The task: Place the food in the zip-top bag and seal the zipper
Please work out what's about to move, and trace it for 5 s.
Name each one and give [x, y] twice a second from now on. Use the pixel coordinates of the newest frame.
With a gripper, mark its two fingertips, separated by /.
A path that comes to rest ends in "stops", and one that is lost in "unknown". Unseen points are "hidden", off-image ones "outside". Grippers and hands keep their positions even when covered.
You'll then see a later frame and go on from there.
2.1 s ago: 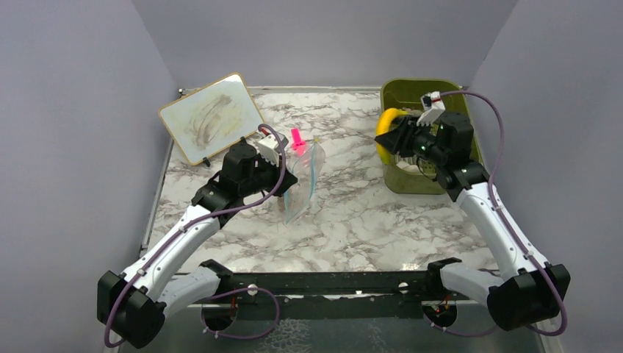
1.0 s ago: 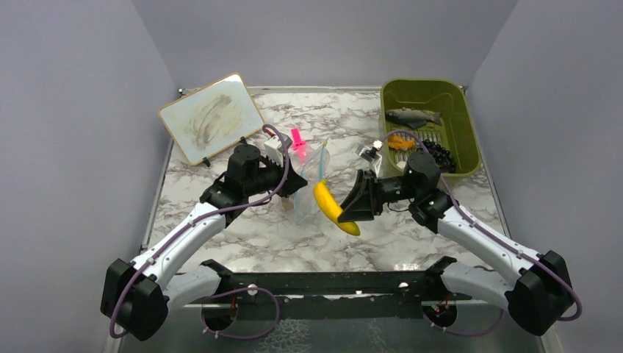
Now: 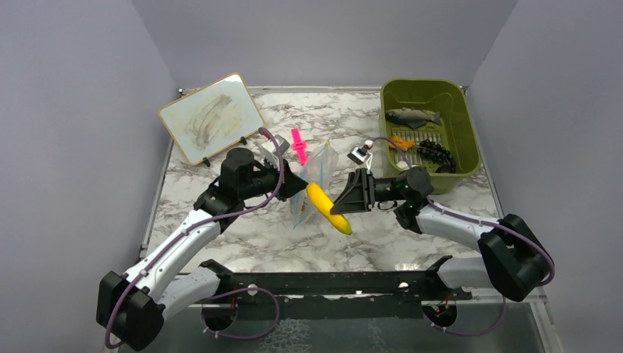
yellow banana: [328, 209] [324, 201] [321, 193] [317, 184] [309, 194] [306, 192] [305, 186] [303, 182] [305, 172] [290, 180] [275, 202]
clear zip-top bag with blue zipper: [313, 183] [313, 184] [313, 186] [312, 187] [311, 186] [308, 178] [305, 169] [301, 165] [297, 160] [292, 168] [289, 189]
brown toy food cluster: [300, 205] [302, 205] [304, 205] [306, 205] [303, 205] [301, 198] [299, 189] [294, 181] [297, 165] [280, 175] [268, 204]
robot's left gripper: [308, 183]/[308, 183] [309, 183]/[309, 183] [309, 184]/[309, 184] [308, 184]/[308, 184] [305, 181]/[305, 181] [300, 173]/[300, 173] [301, 163]/[301, 163] [300, 163]/[300, 163] [277, 150]/[277, 150] [251, 145]/[251, 145] [282, 176]/[282, 176]
robot's right gripper: [330, 211]/[327, 211] [324, 199]/[323, 203] [315, 186]/[316, 197] [317, 176]/[318, 189] [317, 171]/[322, 178] [324, 183]/[330, 183] [308, 172]/[315, 172] [311, 167]/[317, 167] [317, 159]/[317, 159] [308, 180]/[309, 180] [318, 195]/[319, 194]

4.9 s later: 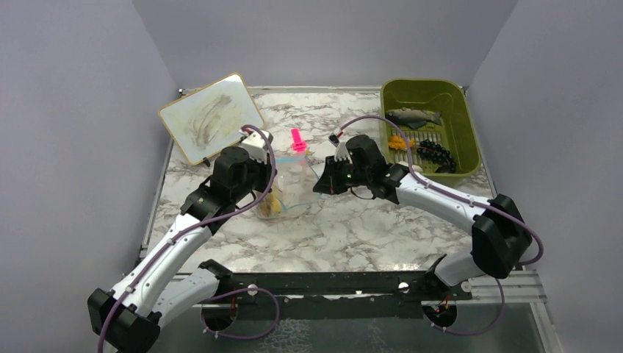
yellow banana: [274, 201] [277, 203] [278, 205] [280, 205] [282, 205] [283, 204] [285, 204] [288, 203] [290, 203] stops
clear zip-top bag with blue zipper: [288, 188] [292, 191] [297, 193] [299, 194] stops
brown toy food cluster: [268, 202] [269, 206] [271, 208] [273, 208] [274, 208] stops
robot's left gripper: [275, 170]/[276, 170] [289, 178]/[289, 178] stops
robot's right gripper: [314, 189]/[315, 189] [319, 190]/[328, 187] [325, 152]/[346, 148] [382, 105]/[404, 108] [401, 107]/[413, 115] [404, 112]/[409, 124] [404, 108]/[407, 124] [405, 110]/[407, 125] [406, 113]/[407, 123] [408, 113]/[410, 121] [412, 104]/[416, 116]

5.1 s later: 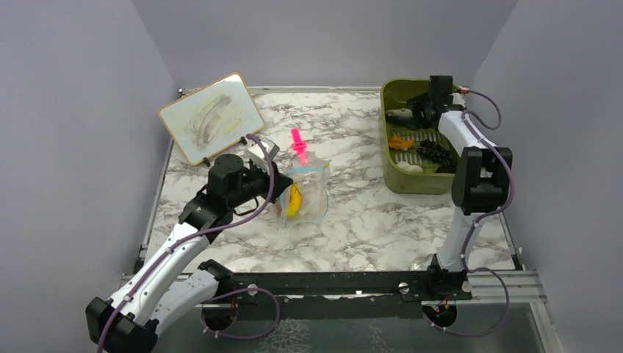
yellow banana: [294, 201] [294, 201] [294, 201] [294, 201] [294, 201] [294, 201] [294, 201] [298, 200] [310, 194] stops
clear zip-top bag with blue zipper: [304, 194] [304, 194] [304, 194] [304, 194] [304, 194] [304, 194] [304, 194] [306, 191] [312, 182] stops
gray toy fish: [413, 117] [413, 117] [412, 117] [412, 116] [412, 115] [415, 111] [422, 100] [406, 107] [358, 137] [328, 158] [315, 172]
brown toy food cluster: [279, 207] [279, 207] [279, 207] [279, 207] [279, 207] [279, 207] [280, 207] [287, 202] [303, 189] [303, 190] [304, 196]
robot's left gripper: [293, 179]/[293, 179] [292, 179]/[292, 179] [292, 179]/[292, 179] [292, 179]/[292, 179] [292, 179]/[292, 179] [292, 179]/[292, 179] [292, 179]/[292, 179] [296, 176]/[296, 176] [299, 168]/[299, 168] [300, 170]/[300, 170] [303, 171]/[303, 171]
robot's right gripper: [409, 105]/[413, 118] [405, 104]/[409, 120] [403, 112]/[405, 128] [402, 111]/[404, 124] [403, 113]/[404, 121] [410, 105]/[412, 113] [417, 102]/[421, 109] [387, 123]/[393, 125] [356, 155]/[360, 150] [326, 175]/[329, 165] [316, 184]/[317, 173]

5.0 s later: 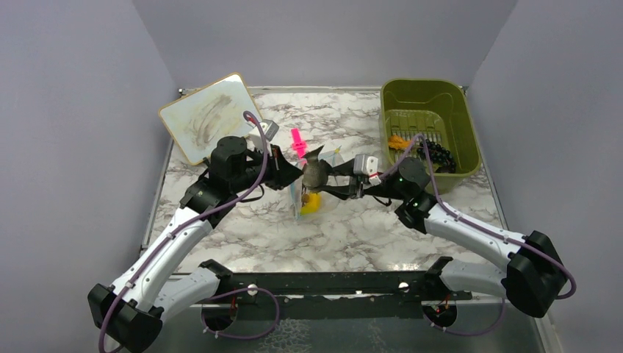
yellow banana: [311, 199] [304, 199] [301, 198] [300, 196] [299, 194] [294, 196] [286, 201] [285, 210] stops
clear zip-top bag with blue zipper: [312, 185] [311, 190] [311, 195] [309, 194] [307, 190] [304, 190] [299, 192] [299, 196] stops
gray toy fish: [315, 173] [313, 188] [309, 204] [308, 206] [307, 203] [304, 203] [299, 204] [301, 208] stops
brown toy food cluster: [304, 196] [297, 200] [292, 205] [290, 204] [289, 201] [285, 202] [278, 205] [277, 211] stops
robot's left gripper: [303, 171]/[303, 171] [304, 174]/[304, 174] [304, 175]/[304, 175] [300, 174]/[300, 174] [298, 166]/[298, 166] [293, 159]/[293, 159] [295, 172]/[295, 172] [299, 181]/[299, 181] stops
robot's right gripper: [316, 184]/[317, 173] [316, 191]/[319, 175] [317, 192]/[319, 177] [323, 160]/[329, 152] [324, 190]/[334, 187] [322, 187]/[322, 187] [306, 188]/[307, 188] [314, 188]/[318, 186] [325, 161]/[344, 155] [357, 117]/[381, 115] [414, 113]/[436, 118]

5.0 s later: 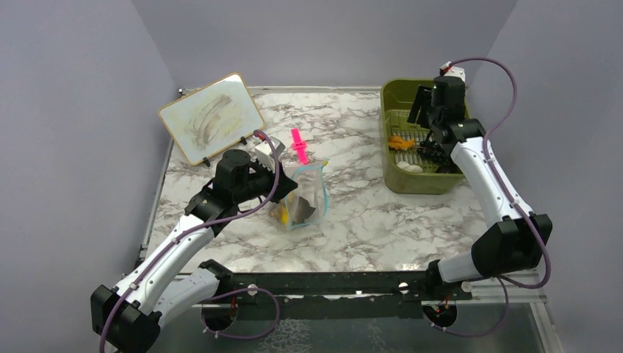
white toy mushroom: [409, 167] [409, 167] [409, 165] [409, 162] [410, 161] [411, 159] [414, 150] [416, 140] [415, 134] [406, 134] [368, 155]
robot's right gripper: [413, 113]/[435, 117] [404, 148]/[426, 151] [402, 162]/[418, 164] [412, 132]/[416, 132] [402, 132]/[427, 134] [399, 160]/[423, 161] [404, 152]/[415, 152] [409, 135]/[419, 136] [409, 130]/[419, 131] [397, 129]/[406, 129] [349, 160]/[356, 159]

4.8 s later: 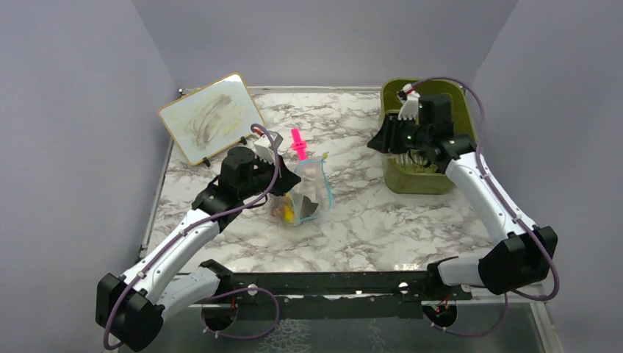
yellow banana: [288, 209] [289, 207] [289, 207] [289, 207] [289, 207] [290, 207] [289, 206] [295, 198] stops
white toy mushroom: [384, 146] [344, 169] [329, 178] [320, 182] [320, 182] [315, 192] [313, 199] [311, 194] stops
brown toy food cluster: [278, 210] [279, 208] [279, 208] [279, 208] [279, 208] [280, 208] [279, 208] [283, 205] [291, 199] stops
robot's right gripper: [369, 144]/[377, 144] [333, 175]/[339, 173] [309, 191]/[316, 190] [306, 184]/[318, 185] [304, 182]/[320, 183] [302, 181]/[322, 183] [303, 178]/[321, 179] [312, 168]/[327, 164] [342, 139]/[363, 133] [386, 119]/[405, 119] [406, 119]/[425, 122]

